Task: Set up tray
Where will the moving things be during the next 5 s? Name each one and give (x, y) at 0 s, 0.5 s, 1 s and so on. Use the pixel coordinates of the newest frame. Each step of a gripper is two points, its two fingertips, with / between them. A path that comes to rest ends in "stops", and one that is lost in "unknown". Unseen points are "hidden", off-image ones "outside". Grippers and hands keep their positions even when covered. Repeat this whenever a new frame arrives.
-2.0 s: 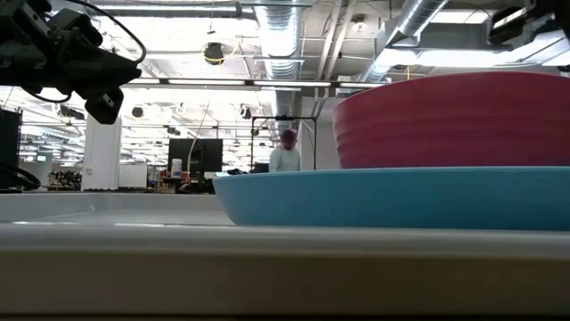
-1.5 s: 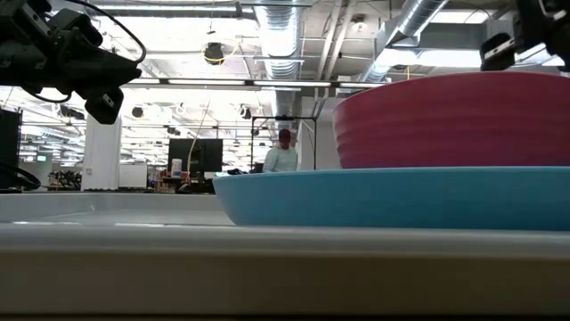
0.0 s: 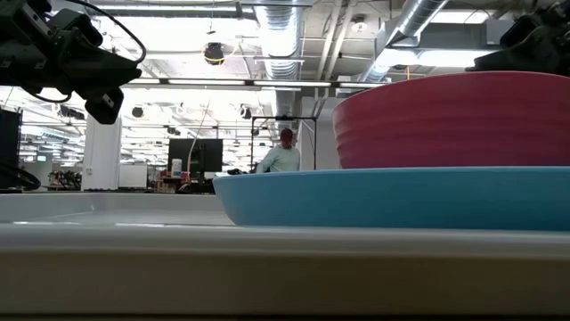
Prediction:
robot's left gripper: (138, 69)/(135, 65) (138, 69)/(135, 65) (138, 69)/(135, 65) (138, 69)/(135, 65) (138, 69)/(135, 65) (138, 69)/(135, 65) (138, 69)/(135, 65) (142, 73)/(142, 67) (150, 20)/(148, 14) (162, 136)/(169, 135) (152, 193)/(163, 194)
robot's right gripper: (473, 67)/(467, 73) (470, 80)/(465, 86) stops

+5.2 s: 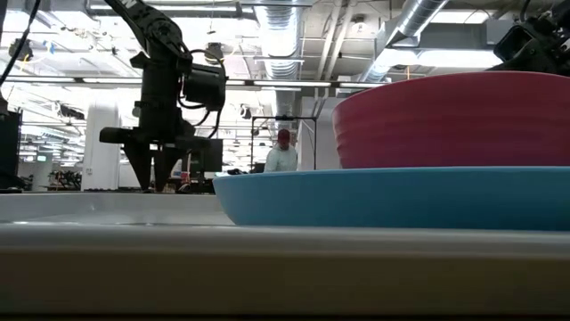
black cloth napkin: hidden hidden hidden hidden (116, 181) (116, 157) (100, 161) (81, 182) (78, 180) (84, 187) (108, 207)
robot's left gripper: (151, 191)/(163, 193) (146, 203)/(158, 205) (144, 214)/(151, 216) (132, 203)/(132, 203) (138, 169)/(138, 169) (160, 124)/(160, 124) (163, 145)/(163, 145) (127, 168)/(127, 168) (111, 164)/(111, 164) (104, 168)/(121, 167) (128, 136)/(156, 128)

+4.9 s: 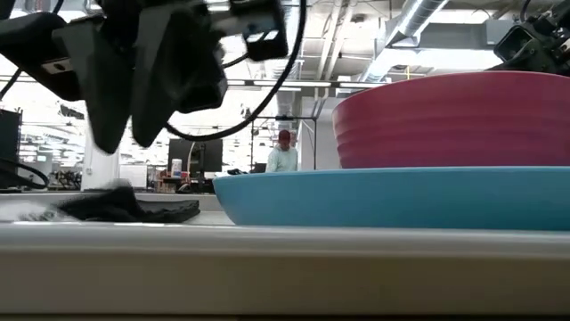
robot's left gripper: (111, 147)/(137, 142) (230, 109)/(251, 100) (285, 95)/(294, 88) (273, 122)/(276, 117) (270, 152)/(270, 151) (283, 172)/(282, 172) (299, 173)/(298, 173) (296, 204)/(295, 206) (299, 207)/(298, 208) (297, 207)/(297, 207) (286, 207)/(286, 207)

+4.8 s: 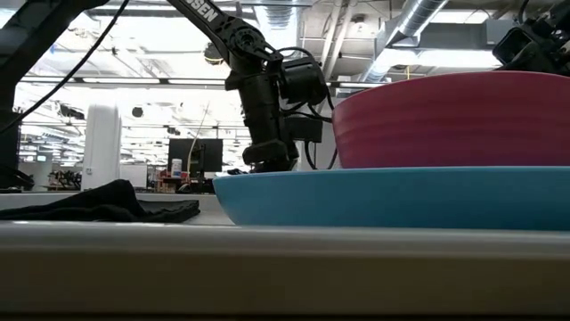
metal fork: hidden hidden (265, 170) (243, 152) (234, 122) hidden (189, 210) (189, 210) (189, 210) (188, 209) (177, 206)
robot's left gripper: (293, 207)/(293, 207) (283, 196)/(283, 196) (260, 169)/(260, 169) (234, 155)/(234, 155) (229, 112)/(229, 112) (201, 72)/(201, 72) (175, 78)/(175, 78) (231, 82)/(231, 82) (216, 167)/(211, 165) (184, 205)/(178, 205) (177, 219)/(172, 219)

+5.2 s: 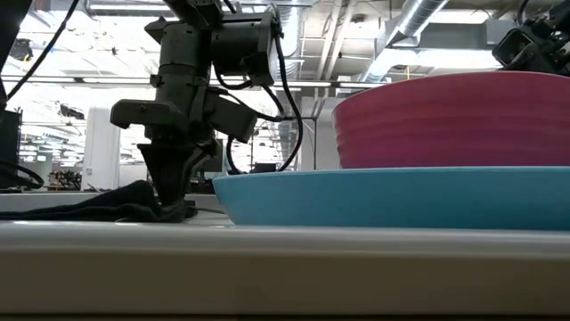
metal fork: (172, 204) (172, 204) (168, 202) (167, 202) (166, 196) (165, 187) (164, 182) (164, 182) (164, 182) (166, 182) (172, 186)
robot's left gripper: (175, 219)/(174, 219) (177, 216)/(176, 216) (178, 215)/(176, 215) (167, 213)/(167, 213) (171, 213)/(170, 213) (178, 189)/(178, 189) (175, 190)/(175, 190) (175, 190)/(175, 190) (176, 191)/(175, 190) (176, 191)/(175, 191) (193, 194)/(193, 194)

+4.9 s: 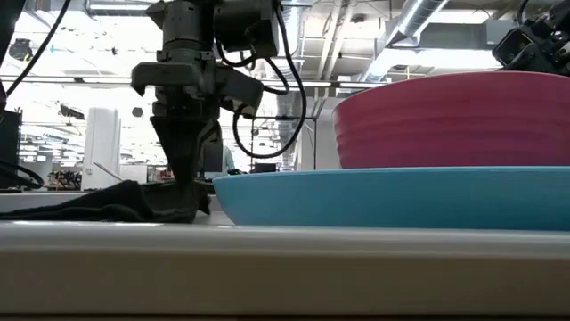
metal fork: (173, 183) (167, 198) (167, 203) (167, 205) (167, 205) (167, 205) (168, 205) (171, 204) (172, 157) (112, 118) (43, 112)
robot's left gripper: (190, 191)/(189, 191) (183, 208)/(183, 208) (180, 217)/(180, 217) (182, 217)/(180, 217) (223, 181)/(222, 180) (224, 198)/(222, 198) (219, 223)/(218, 225) (220, 219)/(220, 219) (218, 166)/(218, 166) (156, 108)/(156, 108) outside

